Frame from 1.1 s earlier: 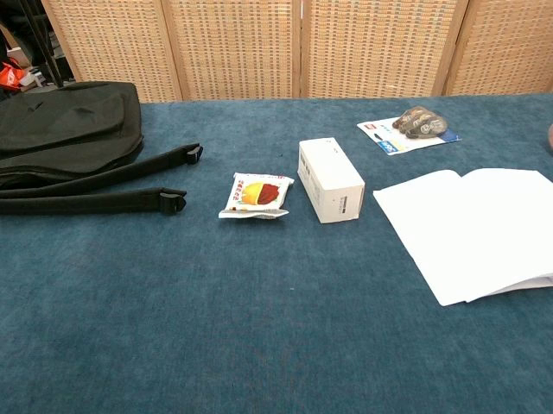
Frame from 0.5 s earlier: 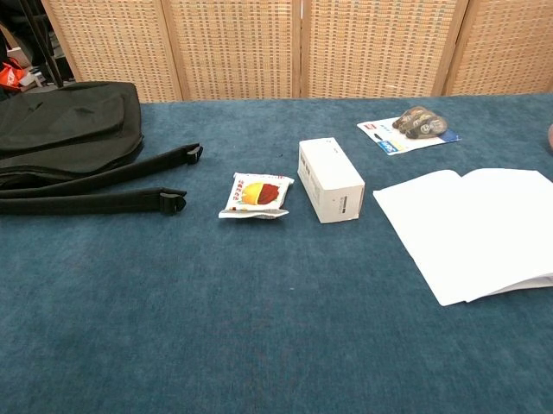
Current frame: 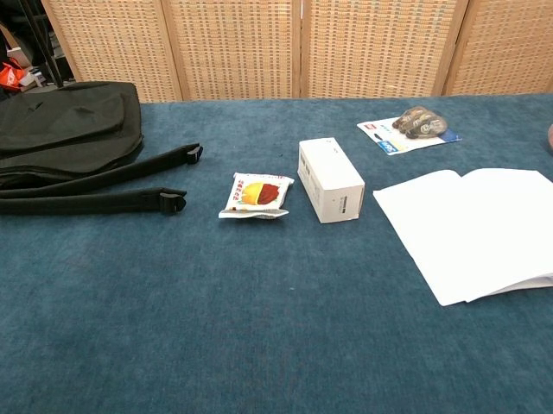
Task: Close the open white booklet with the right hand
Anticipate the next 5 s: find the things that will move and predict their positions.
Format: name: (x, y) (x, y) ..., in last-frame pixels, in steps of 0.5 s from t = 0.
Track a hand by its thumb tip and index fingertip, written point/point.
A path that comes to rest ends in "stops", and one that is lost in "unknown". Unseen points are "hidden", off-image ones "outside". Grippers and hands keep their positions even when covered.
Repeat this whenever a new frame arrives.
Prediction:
white booklet with yellow stripe: (489, 228) (489, 228) (489, 228) (489, 228) (489, 228) (489, 228) (489, 228) (489, 228) (489, 226) (494, 214) (508, 201)
right robot hand: outside outside outside (527, 294)/(493, 191) (522, 296)/(489, 195) (515, 299)/(482, 199) (506, 299)/(476, 202) (503, 299)/(473, 203) (500, 292)/(478, 195) (505, 271)/(484, 189) (524, 242)/(494, 175)

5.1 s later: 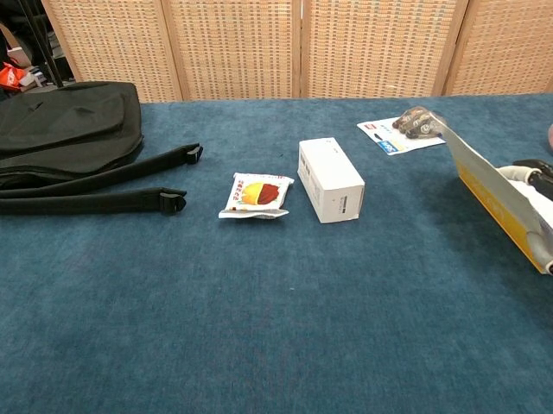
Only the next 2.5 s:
white booklet with yellow stripe: (512, 198) (522, 182) (522, 179) (532, 193) (538, 206) (539, 210)
right robot hand: (529, 235)/(496, 172) (551, 194)/(524, 146) outside outside outside outside

